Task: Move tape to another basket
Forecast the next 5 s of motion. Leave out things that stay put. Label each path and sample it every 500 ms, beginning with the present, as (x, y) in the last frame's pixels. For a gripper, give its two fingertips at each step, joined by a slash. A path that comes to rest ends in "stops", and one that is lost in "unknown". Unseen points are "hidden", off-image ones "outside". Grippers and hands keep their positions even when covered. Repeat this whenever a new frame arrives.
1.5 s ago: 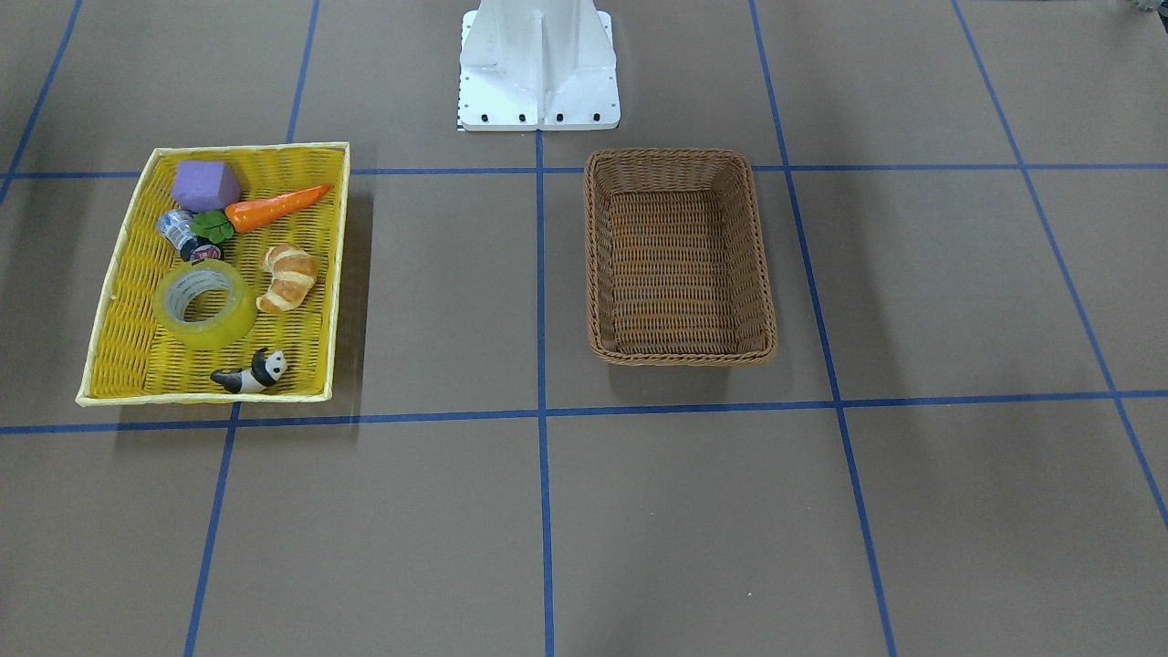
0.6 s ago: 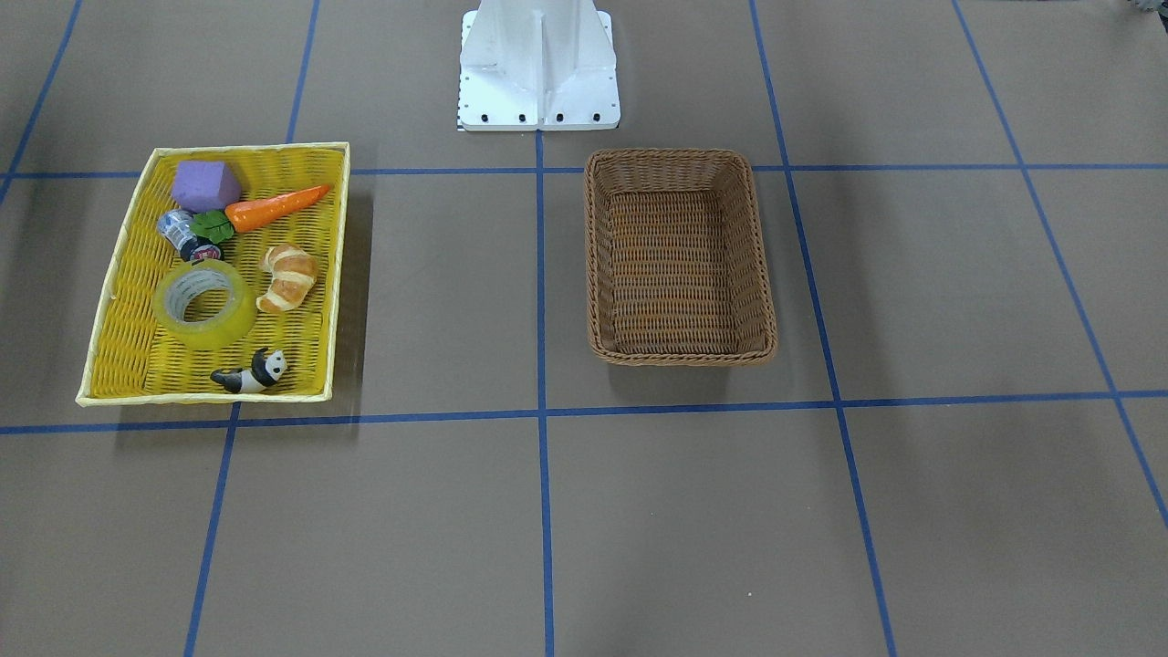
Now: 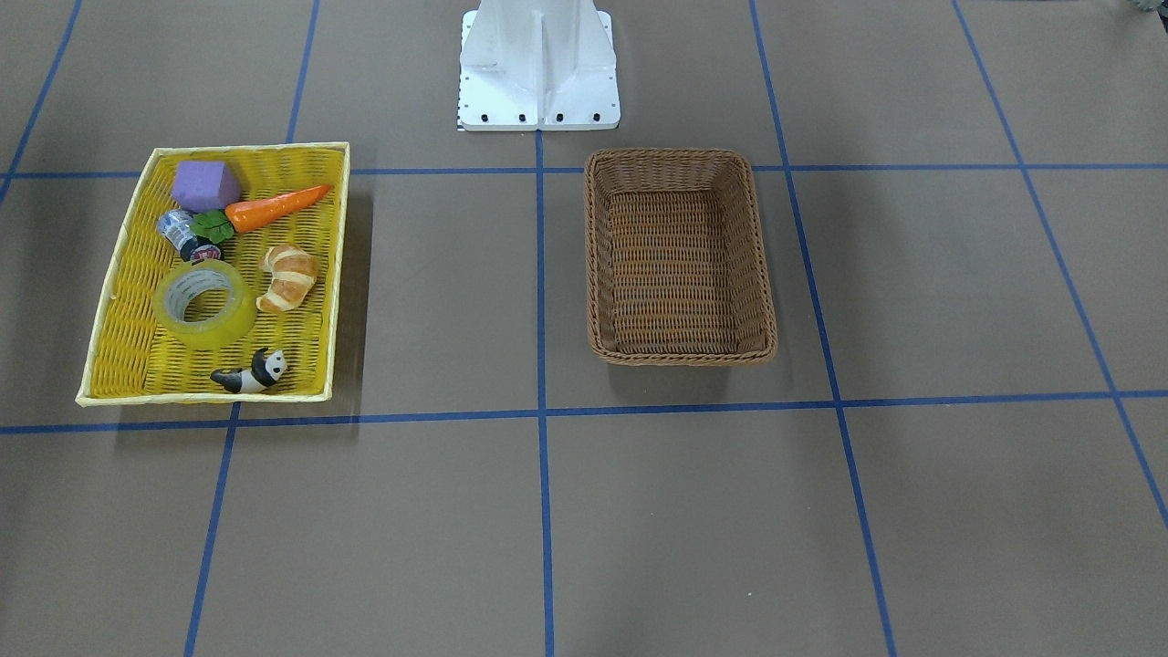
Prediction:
yellow tape roll: (206, 303) (206, 303) (206, 303) (206, 303) (206, 303) (206, 303) (205, 318) (203, 333) (270, 331) (412, 310) (554, 289)
robot's left gripper: outside outside outside outside outside outside outside outside outside (1034, 370)/(974, 339) (834, 313)/(791, 264)
robot's right gripper: outside outside (132, 335)/(50, 377) (181, 330)/(109, 368) (181, 313)/(117, 347) (177, 318)/(153, 333) (164, 324)/(148, 333) (147, 363)/(127, 372) (277, 364)/(257, 372) (421, 334)/(403, 341) (518, 307)/(500, 316)

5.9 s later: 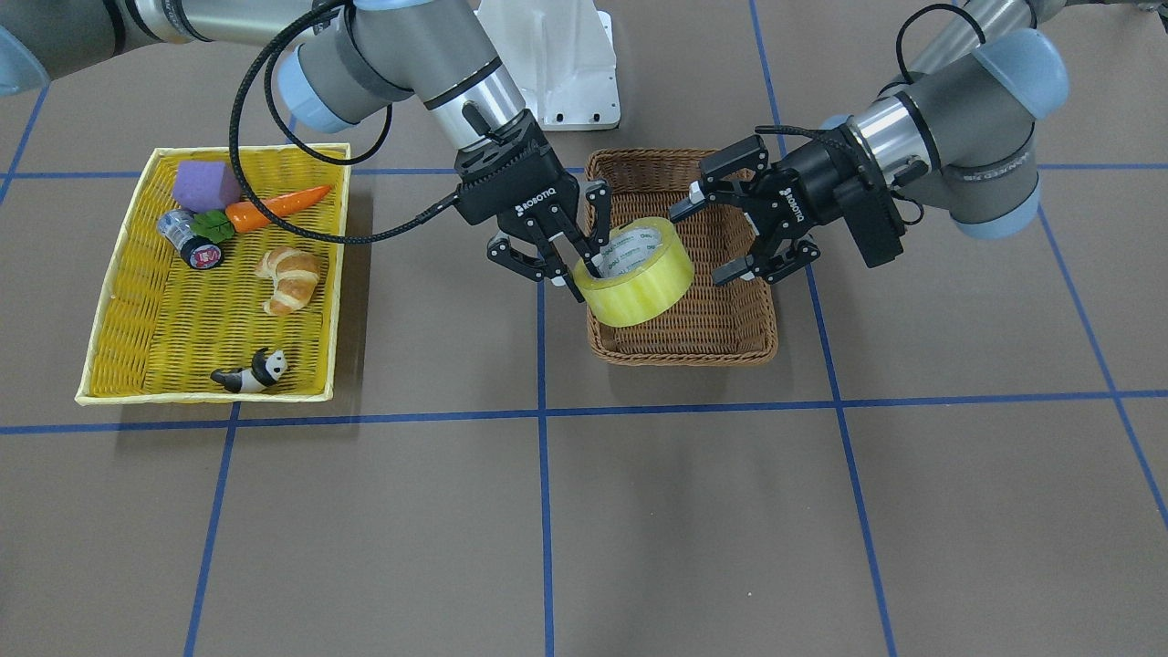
yellow tape roll: (633, 272) (639, 269) (647, 262) (650, 259) (659, 267) (660, 267) (658, 265) (658, 263) (679, 275) (700, 286) (710, 292)
robot's left gripper: (708, 278)/(668, 219) (703, 274)/(664, 215) (694, 271)/(656, 214) (681, 265)/(658, 232) (688, 270)/(665, 239) (708, 272)/(687, 247) (672, 260)/(653, 241) (697, 267)/(678, 248) (738, 276)/(706, 241) (842, 312)/(808, 275) (1069, 357)/(1017, 323)
robot's right gripper: (600, 290)/(583, 299) (607, 285)/(590, 295) (615, 279)/(598, 289) (624, 257)/(585, 281) (589, 234)/(515, 280) (399, 342)/(310, 374) (139, 390)/(34, 426) (36, 386)/outside (8, 385)/outside outside outside

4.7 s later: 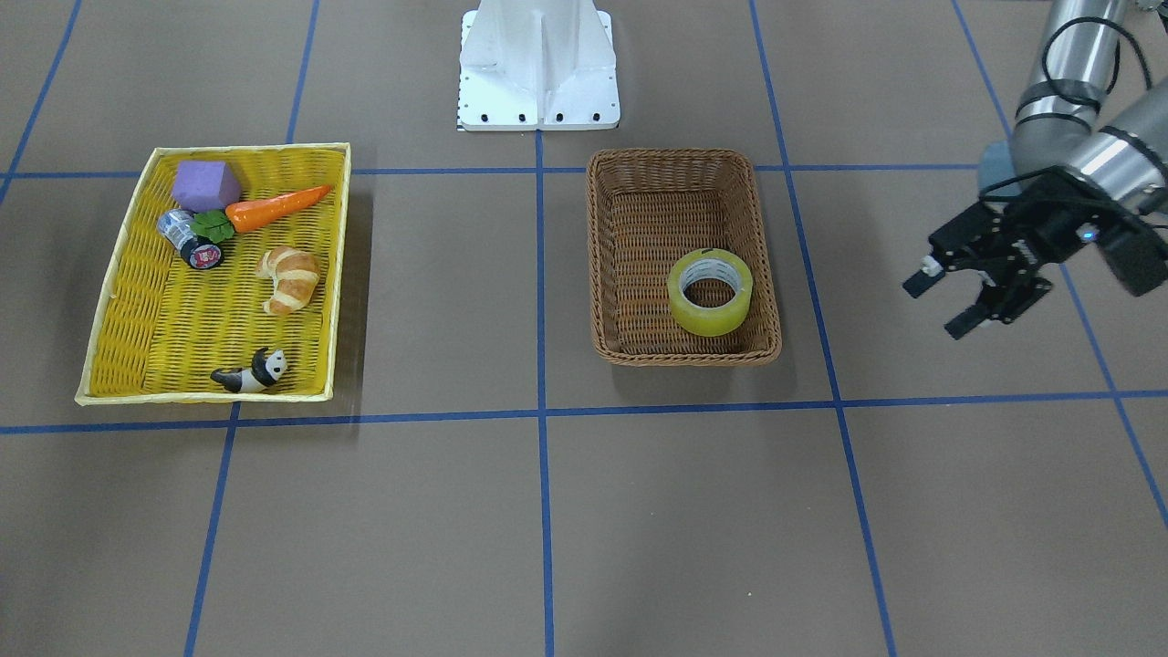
robot's left gripper: (947, 333)/(910, 295) outside/(1103, 346) outside outside outside outside outside outside outside stops

